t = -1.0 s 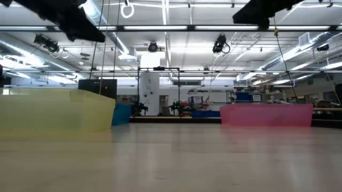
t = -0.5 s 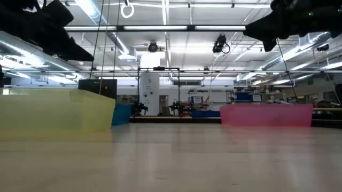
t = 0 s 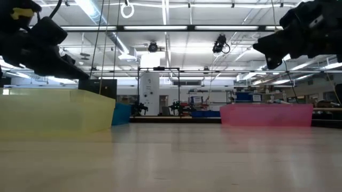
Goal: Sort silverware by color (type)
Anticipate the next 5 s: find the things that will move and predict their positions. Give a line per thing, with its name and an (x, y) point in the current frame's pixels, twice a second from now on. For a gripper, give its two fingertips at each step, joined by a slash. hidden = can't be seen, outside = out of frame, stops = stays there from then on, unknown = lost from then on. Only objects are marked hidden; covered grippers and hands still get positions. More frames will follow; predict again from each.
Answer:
robot's left gripper: (88, 76)/(84, 75) (77, 81)/(70, 80) (75, 80)/(66, 79) (74, 81)/(65, 81) (74, 81)/(66, 79) (76, 76)/(67, 74) (80, 46)/(72, 42) (84, 41)/(78, 37) (84, 40)/(78, 37) (80, 38)/(74, 34) (80, 38)/(74, 34)
robot's right gripper: (258, 41)/(253, 46) (270, 45)/(263, 50) (274, 53)/(267, 59) (261, 75)/(257, 78) (262, 75)/(258, 78) (261, 61)/(258, 65) (267, 34)/(262, 39) (270, 22)/(266, 27) stops

